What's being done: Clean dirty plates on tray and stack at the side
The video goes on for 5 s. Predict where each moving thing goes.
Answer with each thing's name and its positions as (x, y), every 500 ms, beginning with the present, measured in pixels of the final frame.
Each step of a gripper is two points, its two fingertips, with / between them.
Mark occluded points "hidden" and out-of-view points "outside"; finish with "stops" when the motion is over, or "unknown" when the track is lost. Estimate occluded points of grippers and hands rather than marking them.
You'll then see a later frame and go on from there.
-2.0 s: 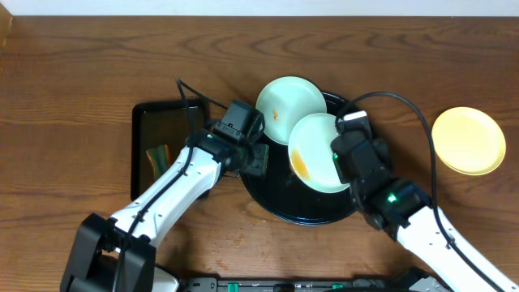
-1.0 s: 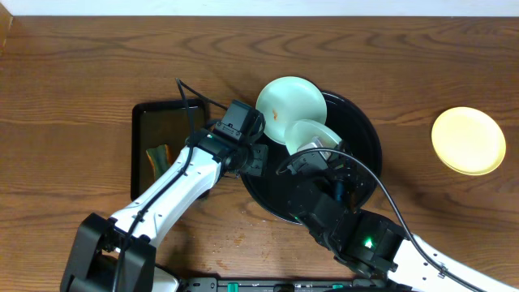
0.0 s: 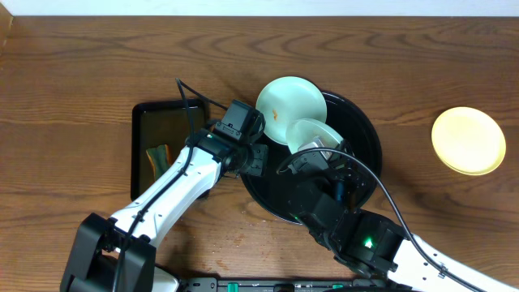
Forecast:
pale green plate with yellow liquid: (319, 148) (320, 148) (328, 144) (353, 137) (437, 136) (470, 142) stops
pale green plate with small orange stain: (291, 111) (291, 111) (291, 111) (291, 111) (291, 111) (291, 111) (291, 111) (291, 111) (294, 116) (309, 139) (312, 146)
robot's left gripper: (249, 160)/(267, 163) (249, 160)/(267, 163) (249, 160)/(267, 163) (249, 160)/(267, 163) (249, 160)/(267, 163) (249, 160)/(267, 163) (233, 160)/(254, 162) (194, 152)/(216, 148) (193, 157)/(215, 152) (191, 158)/(213, 154) (182, 159)/(205, 154)
robot's right gripper: (344, 143)/(344, 143) (348, 142)/(348, 142) (352, 141)/(352, 141) (398, 133)/(398, 133) (492, 159)/(492, 159) (491, 159)/(496, 172) (390, 117)/(401, 124) (327, 124)/(340, 121) (325, 106)/(326, 106) (344, 135)/(344, 135) (342, 150)/(353, 150)

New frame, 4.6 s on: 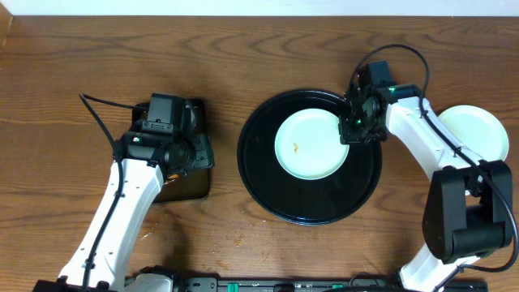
green and orange sponge: (165, 165) (165, 165) (165, 166) (166, 167) (173, 165) (172, 165) (177, 165) (182, 165) (182, 170) (182, 170) (181, 154)
black rectangular water tray: (170, 150) (170, 150) (170, 150) (171, 150) (177, 149) (178, 149) stops
robot's left gripper: (189, 158)/(211, 154) (180, 158)/(204, 154) (171, 157)/(194, 152) (162, 169)/(181, 163) (178, 164)/(188, 161) (161, 163)/(181, 157) (176, 167)/(178, 167) (168, 160)/(186, 155) (177, 166)/(180, 165) (176, 173)/(183, 171) (176, 161)/(178, 160)
robot's right gripper: (346, 139)/(346, 139) (342, 150)/(351, 150) (344, 146)/(344, 146) stops

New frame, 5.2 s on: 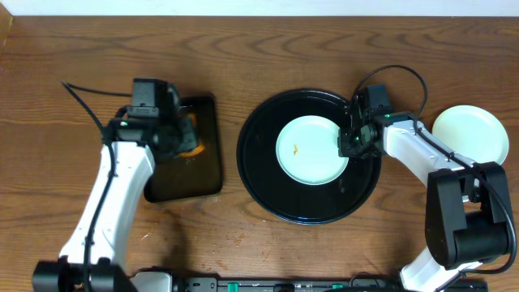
green and orange sponge: (188, 135) (280, 134) (311, 153) hidden hidden hidden (187, 170) stops
robot's left gripper: (189, 137)/(191, 137) (281, 137)/(282, 137) (309, 155)/(311, 155) (279, 139)/(281, 140) (246, 120)/(247, 121) (184, 144)/(186, 144) (174, 165)/(191, 161) (172, 157)/(198, 150) stops
robot's right gripper: (345, 149)/(345, 149) (345, 148)/(345, 148) (345, 148)/(345, 148) (344, 150)/(344, 150) (340, 151)/(340, 151) (339, 150)/(339, 150) (339, 151)/(339, 151) (345, 143)/(345, 143) (342, 131)/(342, 131) (342, 139)/(342, 139) (349, 146)/(360, 146)

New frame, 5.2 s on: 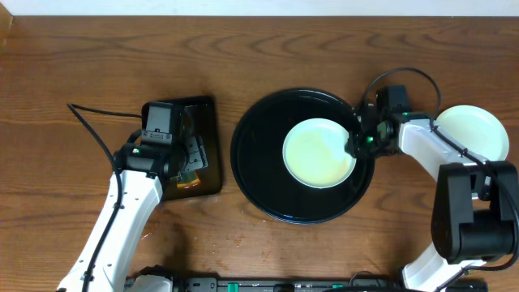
pale green plate with small orange stain: (319, 153) (318, 151) (308, 147) (301, 146) (299, 148) (299, 148) (311, 142) (326, 135) (317, 140) (301, 146) (312, 144)
robot's right gripper: (347, 149)/(352, 149) (350, 142)/(350, 142) (340, 126)/(340, 126) (322, 132)/(322, 132) (312, 137)/(312, 137) (315, 135)/(315, 135) (315, 135)/(315, 135) (364, 122)/(364, 122) (352, 124)/(352, 124) (318, 128)/(318, 128) (314, 130)/(314, 130)

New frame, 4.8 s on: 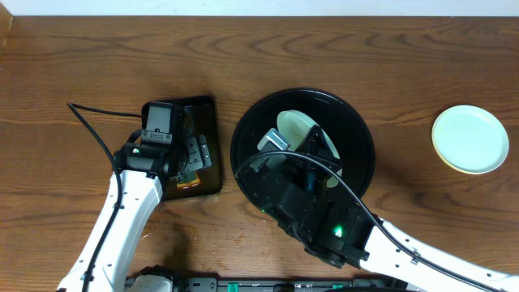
pale green plate with small orange stain: (309, 148) (317, 137) (326, 126) (373, 121) (447, 144) (467, 184) (470, 201) (470, 201) (472, 198) (476, 177) (477, 155)
robot's right gripper: (316, 129)/(316, 129) (314, 130)/(314, 130) (316, 128)/(316, 128) (402, 112)/(402, 112) (489, 138)/(489, 138) (480, 148)/(480, 148) (458, 139)/(467, 150) (471, 171)/(471, 171) (472, 169)/(472, 169) (483, 134)/(483, 134) (468, 136)/(468, 136)

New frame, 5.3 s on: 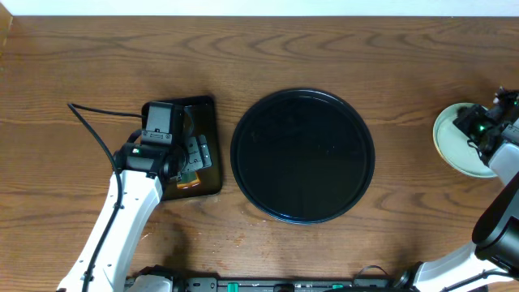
robot's left gripper: (169, 160)/(203, 152) (169, 160)/(203, 152) (169, 160)/(203, 152) (172, 162)/(206, 154) (157, 164)/(190, 151) (183, 173)/(191, 171) (180, 166)/(193, 163) (163, 169)/(196, 161) (138, 167)/(180, 156) stops
robot's right gripper: (459, 109)/(461, 110) (440, 106)/(444, 110) (368, 144)/(382, 147) (349, 147)/(363, 145) (334, 150)/(347, 145) (333, 150)/(347, 146) (336, 149)/(350, 145) (333, 144)/(351, 139) (336, 138)/(373, 121) (342, 143)/(380, 127) (346, 182)/(387, 159)

